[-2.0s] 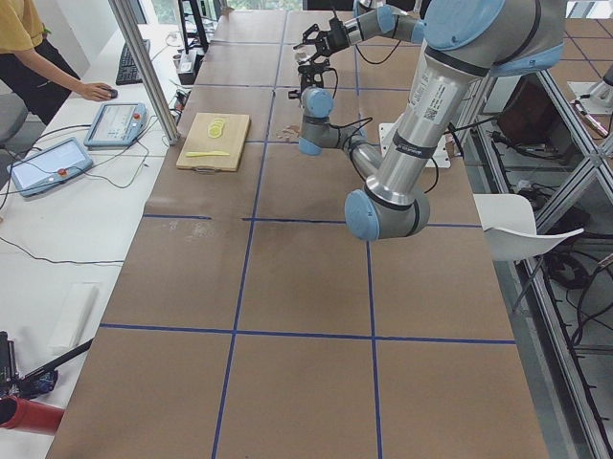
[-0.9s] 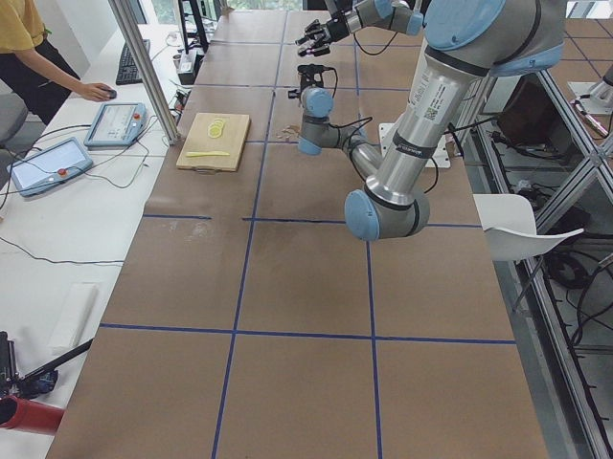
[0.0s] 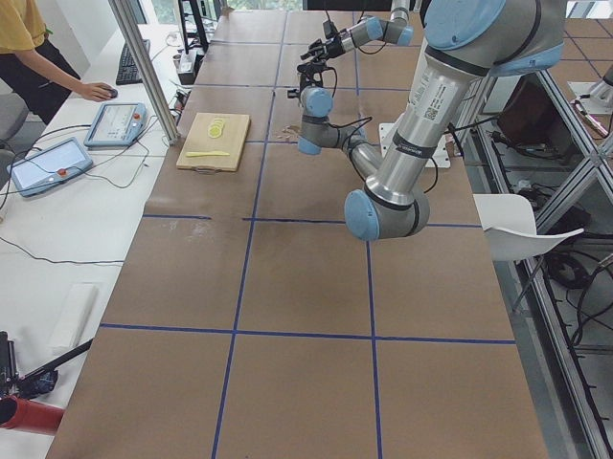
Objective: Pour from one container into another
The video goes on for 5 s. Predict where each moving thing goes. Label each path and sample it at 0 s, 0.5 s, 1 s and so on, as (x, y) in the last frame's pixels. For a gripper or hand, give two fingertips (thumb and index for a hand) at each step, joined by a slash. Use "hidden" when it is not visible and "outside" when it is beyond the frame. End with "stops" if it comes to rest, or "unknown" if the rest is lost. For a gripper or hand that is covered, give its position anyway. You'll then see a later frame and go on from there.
robot's right gripper: (301, 68)/(300, 60) (302, 77)/(301, 71) (303, 82)/(303, 75) (303, 84)/(303, 77) (303, 84)/(303, 78) (304, 81)/(304, 75) (305, 82)/(305, 77) (305, 84)/(305, 78) (306, 84)/(306, 77) (307, 85)/(307, 74) (305, 75)/(304, 64)

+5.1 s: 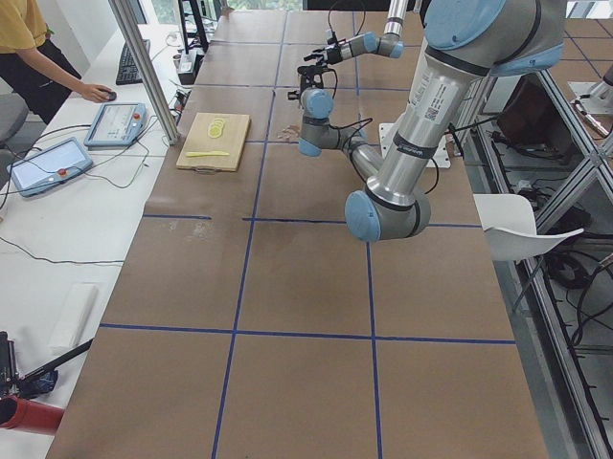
steel jigger: hidden hidden hidden hidden hidden hidden hidden (274, 108) (263, 130) (255, 152) (260, 170)
person's hand: (103, 88)/(113, 93) (103, 88)/(113, 93) (103, 88)/(113, 93) (103, 88)/(113, 93) (103, 87)/(113, 92) (103, 86)/(112, 91) (93, 72)/(100, 79) (85, 51)/(90, 59) (87, 30)/(91, 37) (88, 13)/(92, 20) outside
robot's left gripper: (300, 94)/(305, 94) (300, 93)/(305, 93) (300, 93)/(305, 93) (299, 93)/(304, 93) (298, 92)/(303, 92) (290, 90)/(296, 90) (281, 100)/(287, 100) (267, 113)/(272, 110) (253, 139)/(257, 135) (252, 158)/(254, 154) (257, 178)/(259, 173)
robot's right gripper: (304, 72)/(303, 61) (286, 60)/(285, 48) (282, 46)/(279, 33) (290, 30)/(288, 20) (301, 11)/(301, 4) (306, 9)/(307, 2) stops

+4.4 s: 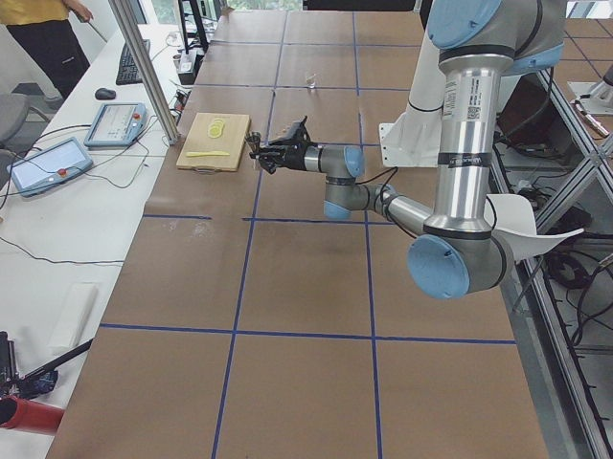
steel jigger: (254, 148) (259, 166) (264, 184) (273, 195) (283, 202) (291, 207) (297, 209) (302, 210) (306, 211) stops
robot's left gripper: (250, 155)/(253, 151) (257, 173)/(259, 169) (261, 192)/(262, 187) (269, 204)/(269, 199) (280, 211)/(281, 206) (289, 215)/(290, 211) (294, 217)/(295, 212) (297, 215)/(298, 210) (303, 214)/(304, 210) stops

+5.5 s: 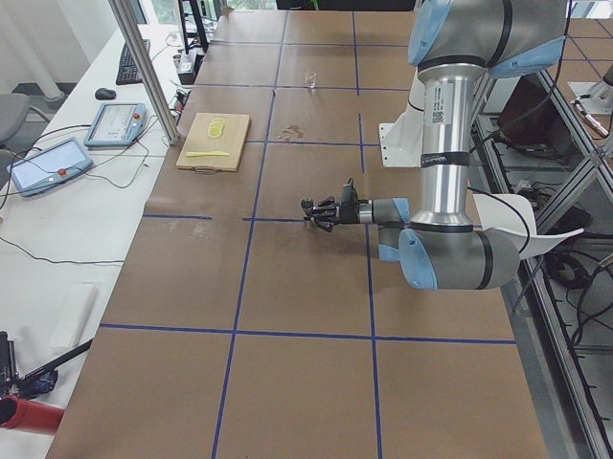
robot's left gripper: (304, 217)/(305, 213) (304, 218)/(305, 213) (304, 218)/(305, 214) (304, 221)/(306, 212) (305, 224)/(308, 210) (306, 223)/(310, 203) (305, 218)/(309, 196) (304, 205)/(309, 183) (303, 181)/(311, 161) (304, 143)/(312, 126) (295, 102)/(307, 88)

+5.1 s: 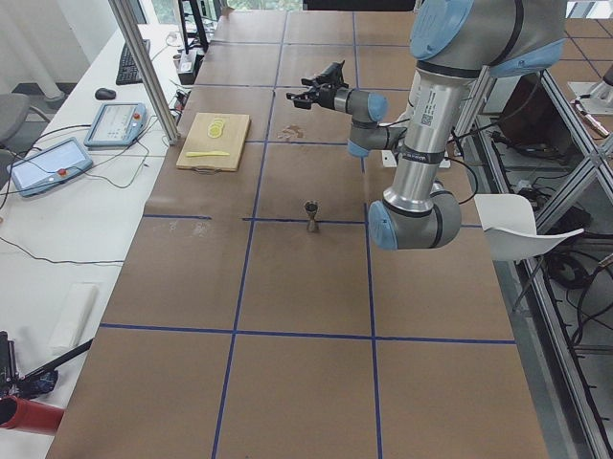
robot's left gripper: (288, 96)/(301, 83) (240, 87)/(260, 80) (182, 131)/(209, 124) (153, 250)/(181, 229) (197, 348)/(214, 315) (234, 327)/(244, 293) (232, 330)/(245, 296) (238, 333)/(250, 298) (257, 337)/(267, 302) (263, 327)/(272, 293) (265, 329)/(273, 294)

